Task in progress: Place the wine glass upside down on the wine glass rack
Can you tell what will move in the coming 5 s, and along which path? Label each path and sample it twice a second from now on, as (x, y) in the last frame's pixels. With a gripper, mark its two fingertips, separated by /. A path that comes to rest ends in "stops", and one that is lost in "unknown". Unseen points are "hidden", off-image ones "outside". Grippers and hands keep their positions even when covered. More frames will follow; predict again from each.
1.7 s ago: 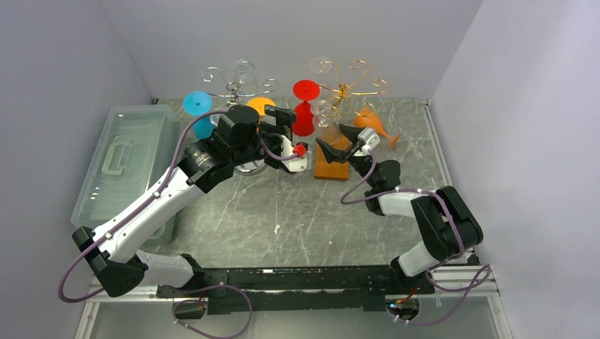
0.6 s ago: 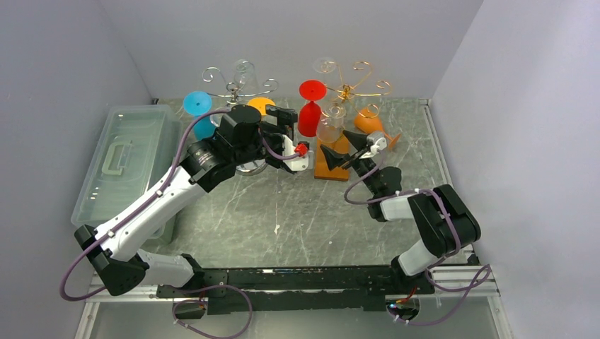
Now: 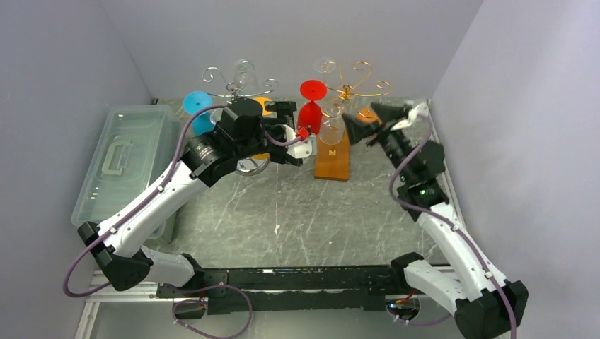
orange wine glass: (374, 125) (374, 125) (374, 125) (374, 125) (376, 123) (383, 119) (403, 123) (376, 136) (330, 161) (308, 174) (288, 183)
robot's left gripper: (295, 108)/(299, 143) (293, 112)/(297, 146) (291, 112)/(295, 147) (289, 113)/(293, 148) (288, 115)/(292, 150) (290, 112)/(294, 148) (293, 106)/(298, 144) (289, 85)/(300, 126) (283, 103)/(286, 147) (300, 118)/(299, 153) (296, 143)/(296, 143)
robot's right gripper: (344, 113)/(371, 103) (375, 65)/(400, 68) (412, 102)/(432, 116) (395, 134)/(409, 145) (397, 139)/(399, 140) (406, 126)/(406, 126) (439, 144)/(440, 144) (441, 123)/(441, 123) (357, 126)/(357, 126) (309, 138)/(309, 138) (296, 143)/(299, 128)

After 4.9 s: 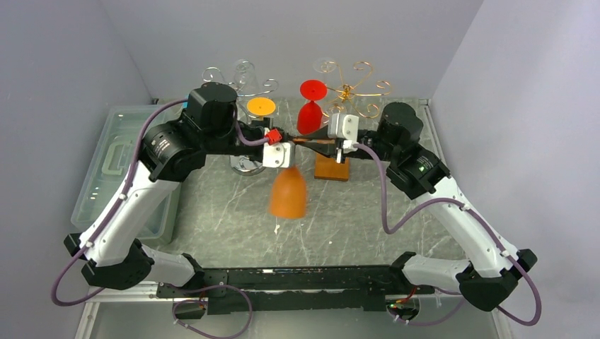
orange wine glass: (289, 185) (284, 163) (280, 141) (286, 136) (362, 115) (394, 111) (386, 105) (379, 108) (374, 114) (370, 121) (373, 126)
robot's left gripper: (297, 141)/(297, 143) (283, 128)/(283, 128) (271, 118)/(271, 118) (271, 102)/(277, 136) (269, 95)/(278, 138) (267, 103)/(278, 143) (266, 108)/(277, 147) stops
robot's right gripper: (296, 142)/(297, 137) (295, 153)/(307, 117) (277, 168)/(281, 136) (276, 161)/(282, 139) (356, 130)/(375, 117) (383, 125)/(403, 122) (373, 118)/(391, 113) (355, 123)/(372, 114) (356, 136)/(373, 127) (356, 138)/(373, 129) (359, 144)/(377, 135)

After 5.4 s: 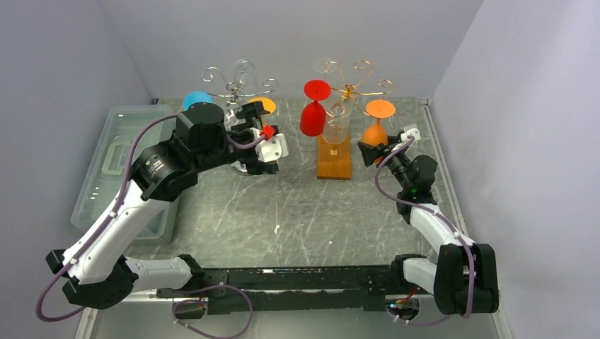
silver wire glass rack: (242, 122) (242, 122) (242, 122) (242, 122) (242, 121) (242, 119) (245, 114) (246, 110) stops
blue wine glass: (202, 118) (202, 118) (202, 118) (202, 118) (202, 118) (203, 116) (207, 111) (208, 107) (208, 105) stops
yellow wine glass: (260, 130) (260, 130) (260, 130) (260, 130) (260, 130) (260, 128) (262, 121) (264, 118) (266, 116) (268, 115) (271, 114)
clear wine glass: (231, 132) (231, 132) (231, 132) (231, 132) (231, 129) (231, 125) (234, 119) (236, 115) stops
clear wine glass: (246, 80) (246, 80) (246, 80) (246, 80) (246, 80) (246, 78) (247, 73) (248, 70) stops
robot's left gripper: (270, 114)/(279, 152) (259, 128)/(272, 161) (217, 164)/(237, 185) (214, 182)/(236, 196) (223, 181)/(240, 193) (232, 167)/(247, 181) (233, 159)/(249, 171) (235, 154)/(250, 166) stops
robot's right gripper: (360, 142)/(379, 135) (364, 143)/(389, 138) (384, 156)/(410, 162) (390, 160)/(414, 171) (394, 158)/(416, 170) (393, 163)/(415, 176) (393, 163)/(414, 176) (392, 164)/(412, 177) (392, 161)/(412, 174) (391, 164)/(411, 177) (391, 165)/(409, 179)

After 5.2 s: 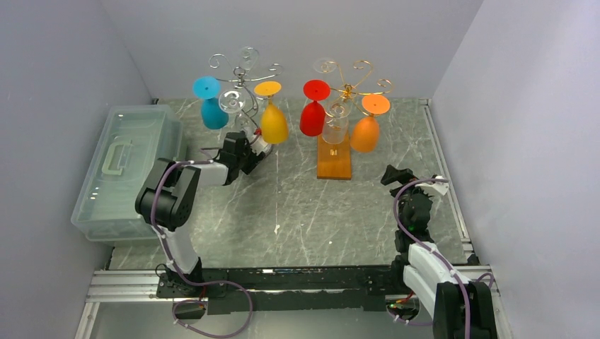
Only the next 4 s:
yellow wine glass: (272, 114) (275, 97) stops
clear wine glass: (238, 112) (248, 100) (249, 102) (251, 111) stops
robot's left gripper: (240, 150)/(252, 161) (247, 138)/(258, 150) (242, 142)/(256, 159) (251, 157)/(261, 178) (241, 175)/(253, 198) (209, 173)/(231, 186) (193, 164)/(217, 167) (197, 176)/(220, 179) (197, 165)/(220, 168)
robot's right gripper: (391, 165)/(409, 178) (390, 165)/(408, 179) (390, 165)/(408, 178) (393, 163)/(412, 176) (395, 161)/(416, 174) (395, 162)/(418, 173) (394, 160)/(420, 168) (388, 172)/(413, 178) (389, 161)/(414, 169)

